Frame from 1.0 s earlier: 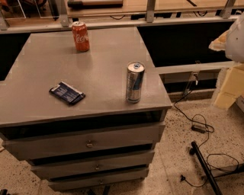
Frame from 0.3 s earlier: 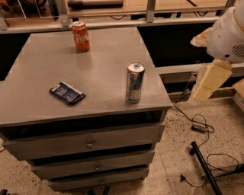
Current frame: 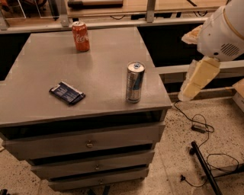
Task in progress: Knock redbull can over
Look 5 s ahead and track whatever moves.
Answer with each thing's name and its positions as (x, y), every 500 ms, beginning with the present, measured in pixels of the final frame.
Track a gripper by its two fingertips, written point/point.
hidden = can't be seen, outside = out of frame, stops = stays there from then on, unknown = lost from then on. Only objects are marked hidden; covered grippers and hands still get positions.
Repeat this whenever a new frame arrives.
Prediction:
blue and silver Red Bull can: (135, 82) (135, 82) (135, 82) (135, 82) (135, 82) (135, 82) (135, 82) (135, 82) (135, 82) (135, 81) (131, 78)
robot gripper with yellow fingers: (183, 99)/(183, 39) (181, 101)/(182, 44) (173, 110)/(178, 60) (164, 113)/(174, 70) (156, 113)/(167, 71) (147, 113)/(159, 71) (135, 107)/(149, 67) (133, 102)/(148, 62) (132, 101)/(148, 59) (129, 87)/(138, 67) (125, 81)/(132, 67)

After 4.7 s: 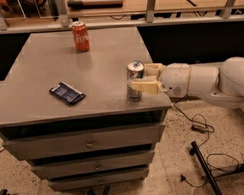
blue and silver Red Bull can: (135, 80) (129, 76) (124, 69) (117, 64) (105, 67) (94, 70) (90, 70) stops
robot gripper with yellow fingers: (129, 83)/(136, 70) (123, 79)/(130, 65) (118, 72)/(122, 60) (111, 68)/(113, 57) (101, 73)/(102, 61) (90, 78)/(90, 64) (87, 80)/(86, 64) (89, 81)/(86, 61) (92, 83)/(87, 56) (100, 67)/(96, 38) (114, 55)/(111, 20)

